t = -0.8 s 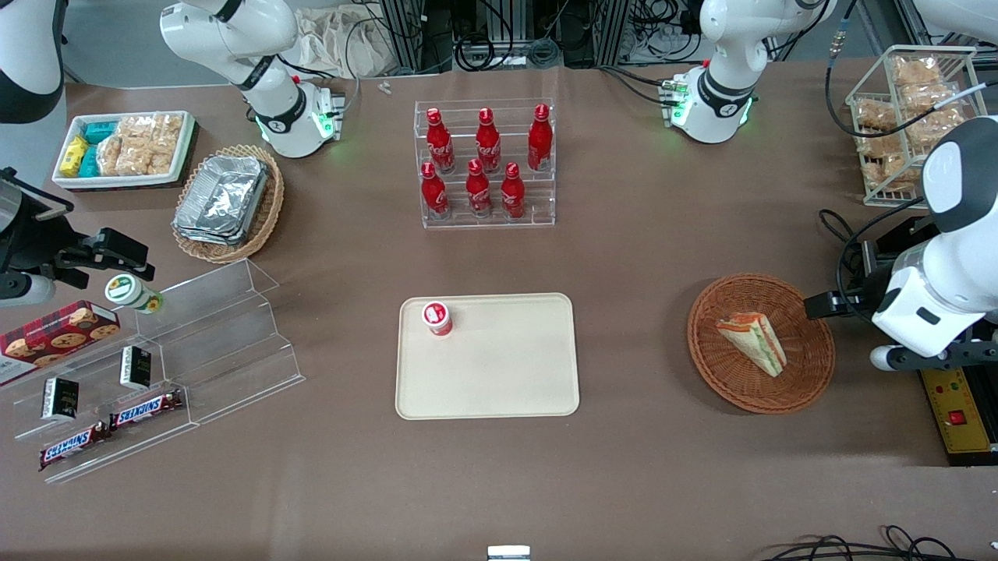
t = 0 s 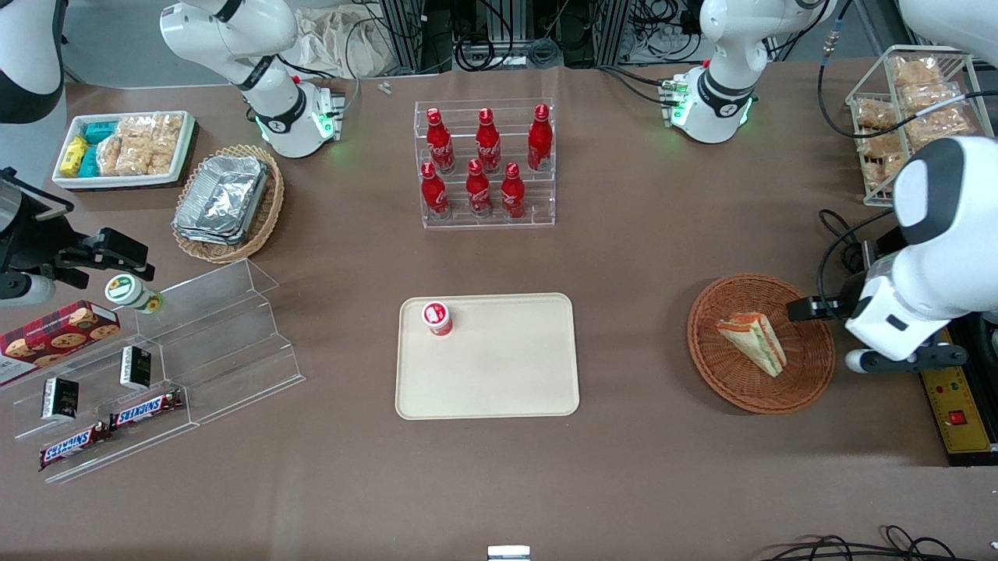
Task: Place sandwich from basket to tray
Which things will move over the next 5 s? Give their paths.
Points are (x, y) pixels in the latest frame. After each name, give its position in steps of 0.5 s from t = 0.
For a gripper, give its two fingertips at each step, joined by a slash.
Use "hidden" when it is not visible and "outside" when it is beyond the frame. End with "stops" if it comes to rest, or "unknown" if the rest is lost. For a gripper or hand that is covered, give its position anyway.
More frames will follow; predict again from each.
triangular wrapped sandwich: (753, 341) (753, 341) (753, 341) (753, 341) (753, 341) (750, 329) (728, 313) (655, 319) (583, 337) (564, 339) (552, 340)
gripper: (793, 319)/(849, 313) (760, 324)/(808, 316) (746, 336)/(788, 323) (736, 344)/(774, 329) (742, 350)/(768, 336) (748, 339)/(758, 334) (732, 310)/(740, 308) (651, 315)/(659, 315) (570, 325)/(577, 326) (546, 332)/(553, 334) (542, 332)/(554, 335)

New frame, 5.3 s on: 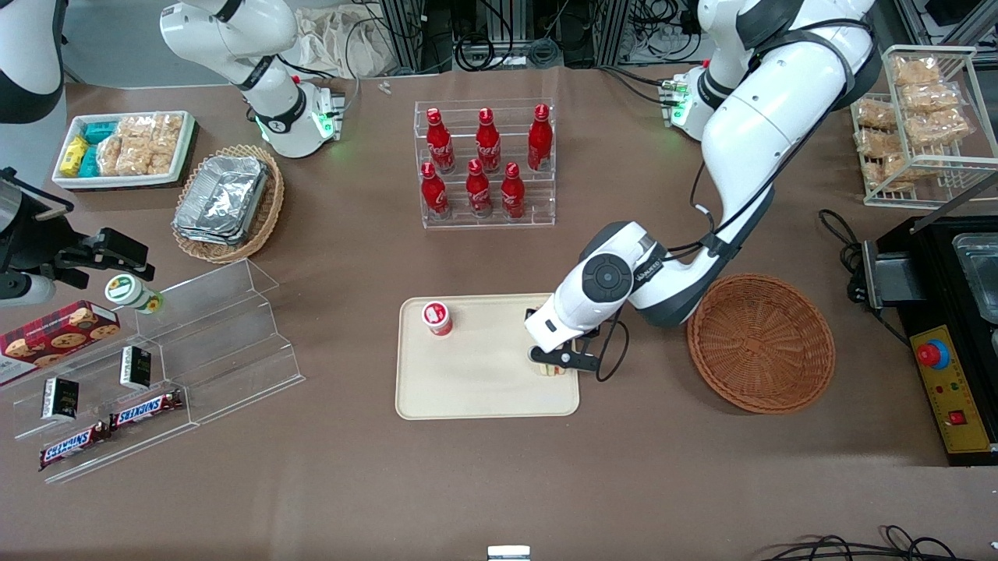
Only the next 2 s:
gripper: (537, 332)/(565, 337) (578, 316)/(622, 317) (631, 290)/(683, 290) (662, 286)/(716, 282) (709, 298)/(764, 288)

